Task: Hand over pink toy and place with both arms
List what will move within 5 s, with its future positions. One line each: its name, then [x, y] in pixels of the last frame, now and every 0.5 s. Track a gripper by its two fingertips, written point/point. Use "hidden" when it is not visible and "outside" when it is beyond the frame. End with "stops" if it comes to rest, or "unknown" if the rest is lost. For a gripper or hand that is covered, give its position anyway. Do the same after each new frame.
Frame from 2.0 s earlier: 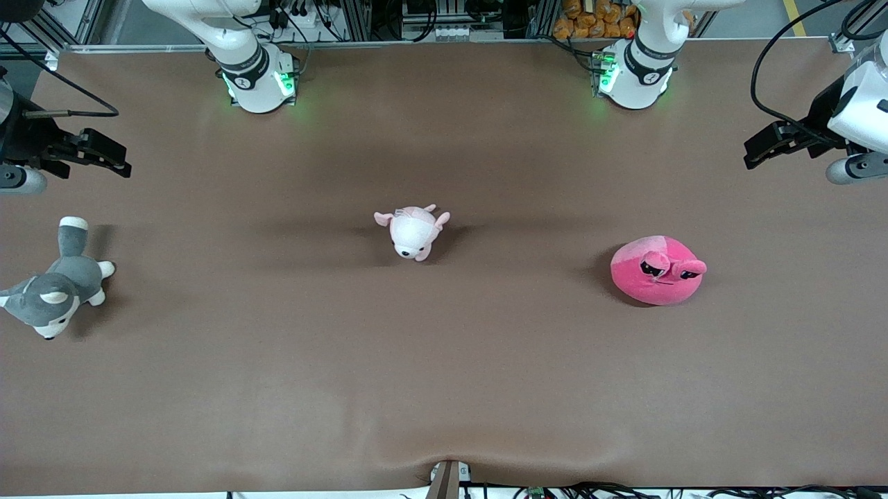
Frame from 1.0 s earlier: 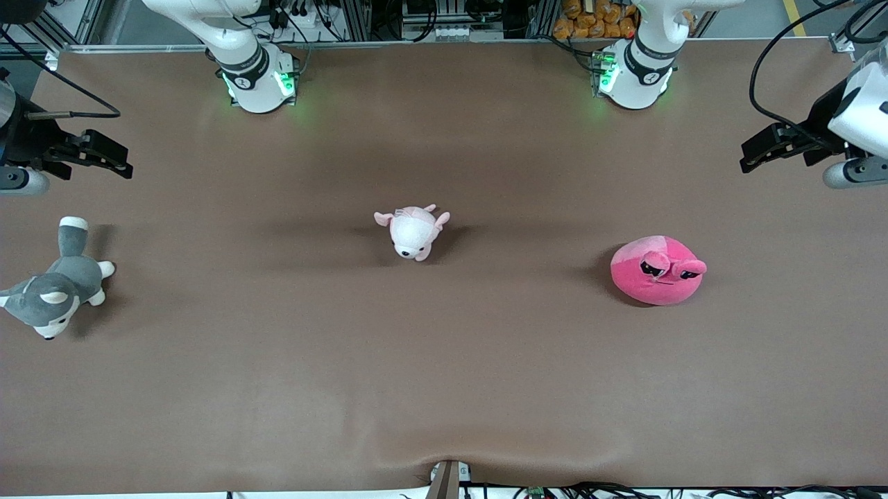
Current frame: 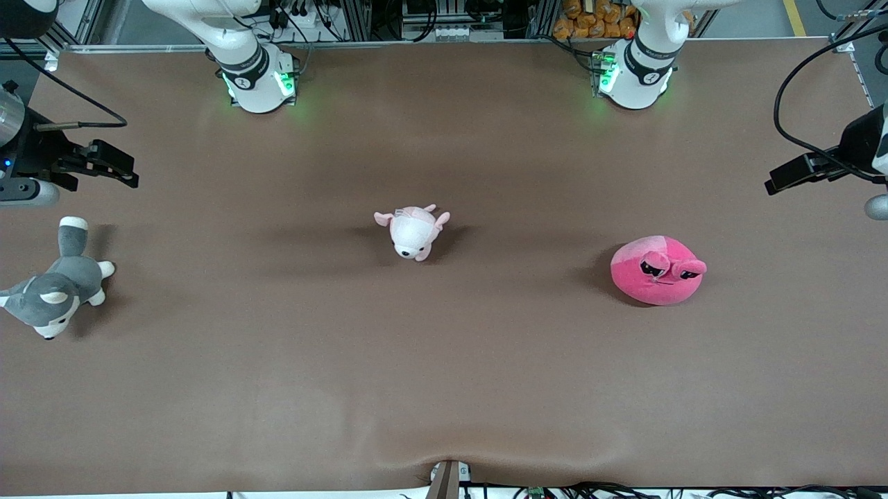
bright pink plush toy: [658, 270] [658, 270] [658, 270] [658, 270] [658, 270] [658, 270] [658, 270] [655, 270] [632, 270] [609, 269] [580, 262]
robot's left gripper: [773, 192]/[829, 178] [767, 210]/[813, 182] [752, 234]/[783, 197] [718, 253]/[733, 212] [701, 267]/[709, 226] [690, 278]/[694, 237] [687, 282]/[689, 244] [681, 270]/[681, 260] [676, 268]/[677, 263] [634, 261]/[634, 256] [605, 246]/[605, 241]
robot's right gripper: [78, 186]/[134, 182] [77, 186]/[133, 183] [77, 185]/[132, 185] [76, 193]/[131, 193] [74, 193]/[130, 193] [73, 193]/[129, 193] [73, 194]/[129, 193] [74, 194]/[130, 194] [97, 205]/[150, 205] [106, 211]/[158, 210] [108, 210]/[160, 209]

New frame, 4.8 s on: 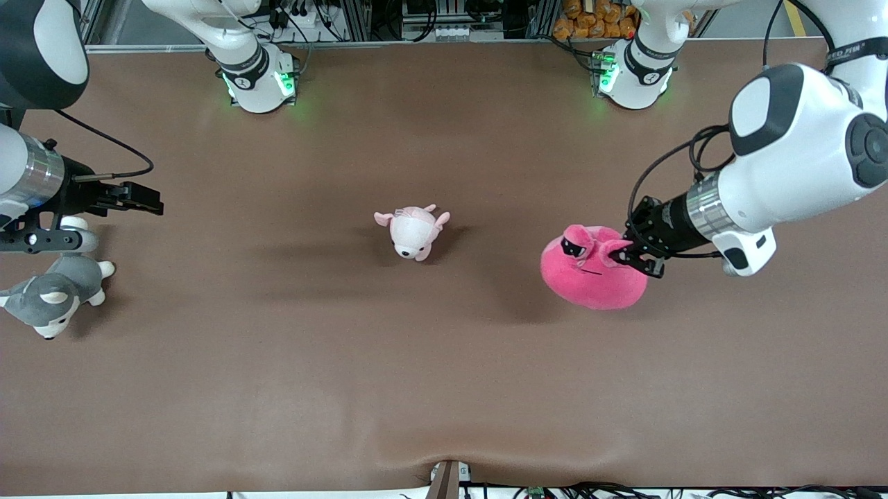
bright pink plush toy: [594, 269] [554, 248] [502, 222] [438, 204] [388, 193] [380, 183] [372, 172] [379, 174] [386, 177] [352, 191] [297, 211]
robot's left gripper: [615, 253]/[615, 247] [583, 235]/[583, 229] [514, 200]/[513, 194] [431, 177]/[429, 171] [387, 161]/[385, 155] [374, 150]/[372, 144] [368, 144]/[367, 139] [369, 146]/[368, 141] [373, 152]/[372, 146] [388, 167]/[385, 157] [469, 191]/[462, 140]
robot's right gripper: [107, 211]/[159, 209] [112, 206]/[164, 204] [127, 205]/[176, 202] [189, 192]/[229, 193] [263, 169]/[302, 175] [288, 173]/[327, 180] [315, 155]/[356, 160] [316, 142]/[349, 145] [331, 147]/[349, 148] [338, 152]/[345, 153] [272, 182]/[277, 184]

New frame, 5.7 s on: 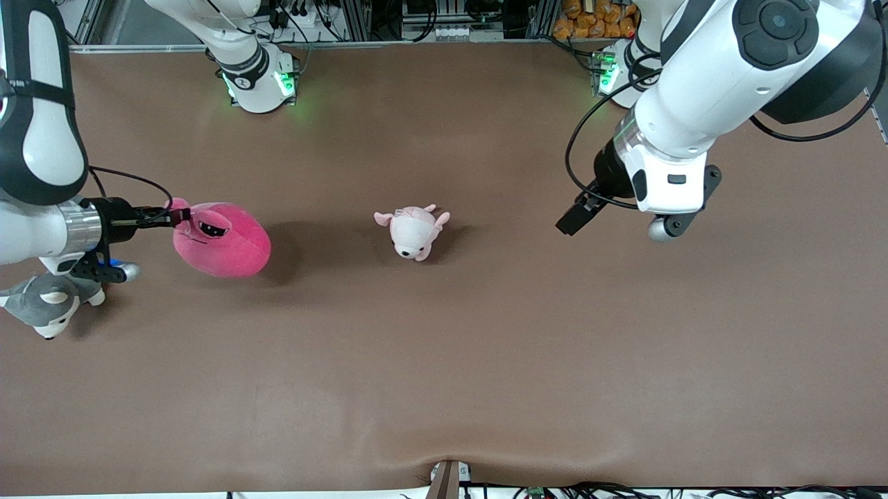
bright pink plush toy: [221, 240] [213, 251] [216, 258] [213, 259] stops
robot's left gripper: [565, 228]/[596, 192] [602, 238]/[641, 206] [647, 232]/[695, 207] [682, 223]/[735, 204] [742, 193]/[801, 183] [730, 152]/[790, 144] [738, 148]/[799, 141] [745, 144]/[807, 139] [740, 141]/[801, 137] stops
robot's right gripper: [184, 212]/[189, 212] [173, 228]/[178, 228] [179, 238]/[183, 238] [173, 244]/[185, 245] [136, 250]/[175, 245] [103, 231]/[149, 225] [92, 202]/[142, 199] [90, 164]/[144, 164] [64, 153]/[120, 155] [46, 145]/[102, 149] [50, 145]/[106, 149]

